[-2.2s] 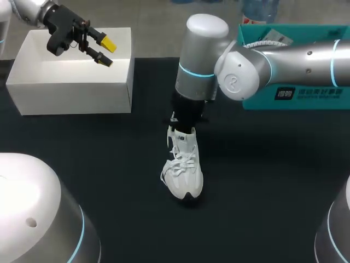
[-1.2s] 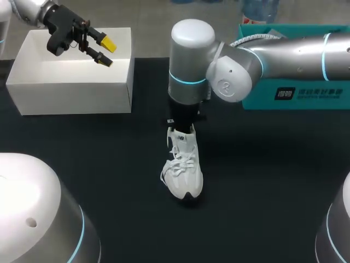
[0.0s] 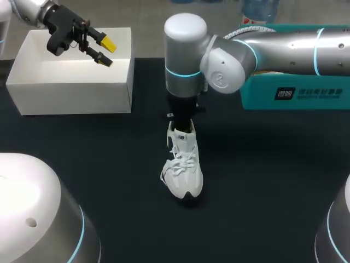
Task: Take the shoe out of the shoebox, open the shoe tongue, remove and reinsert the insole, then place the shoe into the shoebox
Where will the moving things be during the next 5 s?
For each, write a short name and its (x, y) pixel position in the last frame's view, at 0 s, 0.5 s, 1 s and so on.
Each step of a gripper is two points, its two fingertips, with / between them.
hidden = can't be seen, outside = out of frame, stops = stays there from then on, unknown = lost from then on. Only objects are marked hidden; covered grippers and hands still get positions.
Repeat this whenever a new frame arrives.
robot's right gripper: (182, 135)/(182, 135) (184, 134)/(184, 134) (185, 135)/(185, 135) (174, 142)/(192, 141) (169, 142)/(196, 140) (168, 145)/(195, 142) (168, 145)/(197, 142) (167, 148)/(197, 147) (183, 150)/(191, 150) (189, 141)/(189, 141) (188, 141)/(188, 141)

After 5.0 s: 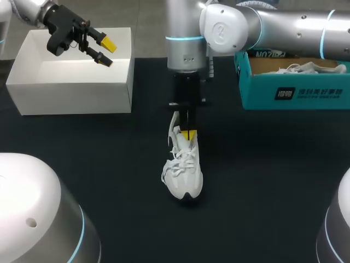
robot's right gripper: (188, 141)/(188, 141) (187, 139)/(187, 139) (185, 134)/(185, 134) (185, 135)/(185, 135) (185, 122)/(185, 122) (180, 120)/(180, 120) (182, 119)/(182, 119) (183, 112)/(185, 107) (182, 115)/(186, 100) (183, 122)/(185, 108) (185, 124)/(187, 114)

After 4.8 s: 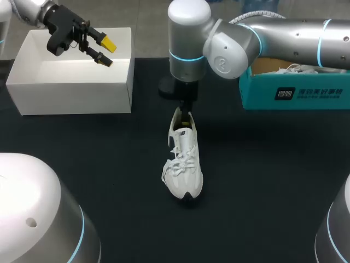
white sneaker: (183, 157) (183, 157) (181, 153) (181, 137) (192, 109) (200, 87) (203, 80) (213, 74) (269, 60) (301, 52) (321, 49)
robot's right gripper: (186, 124)/(187, 114) (184, 124)/(185, 112) (183, 122)/(184, 116) (182, 109)/(183, 107) (193, 75)/(194, 72) (199, 47)/(199, 44) (201, 45)/(201, 42) (211, 39)/(211, 36) (263, 24)/(263, 21) (284, 21)/(284, 19) (292, 20)/(291, 17)

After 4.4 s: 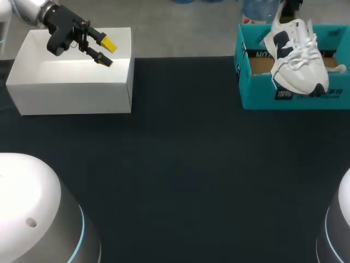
white sneaker: (297, 53) (317, 50) (337, 46) (341, 43) (334, 39) (327, 35) (319, 29) (311, 23) (304, 17) (302, 12) (298, 16)
robot's right gripper: (284, 21)/(283, 18) (286, 21)/(286, 19) (322, 15)/(321, 13) (333, 10)/(332, 8) (335, 7)/(335, 4) (339, 1)/outside (342, 3)/(344, 1) (344, 3)/(347, 1) (349, 7)/outside (348, 6)/outside (341, 14)/(344, 14)

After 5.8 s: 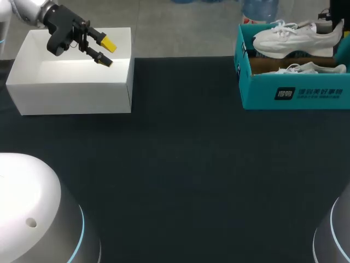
white sneaker: (299, 41) (295, 50) (293, 57) (292, 60) stops
robot's left gripper: (114, 51)/(111, 64) (114, 51)/(111, 64) (114, 51)/(111, 64) (114, 51)/(111, 64) (114, 51)/(111, 64) (114, 51)/(111, 64) (114, 51)/(111, 64) (114, 51)/(111, 64) (119, 43)/(114, 59) (133, 25)/(122, 48) (135, 21)/(125, 49)
robot's right gripper: (340, 37)/(343, 37) (334, 47)/(337, 46) (332, 57)/(335, 56) (332, 58)/(335, 58) (329, 63)/(337, 62) (323, 46)/(348, 45) (319, 31)/(346, 31) (312, 33)/(340, 33) (311, 37)/(339, 38) stops

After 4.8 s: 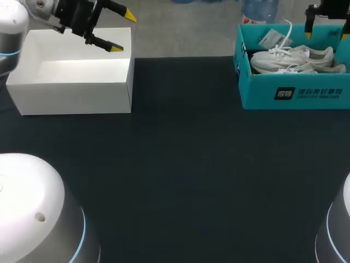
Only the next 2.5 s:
robot's left gripper: (135, 22)/(124, 48) (136, 19)/(130, 48) (138, 17)/(137, 44) (126, 20)/(133, 43) (116, 27)/(132, 46) (107, 33)/(130, 46)

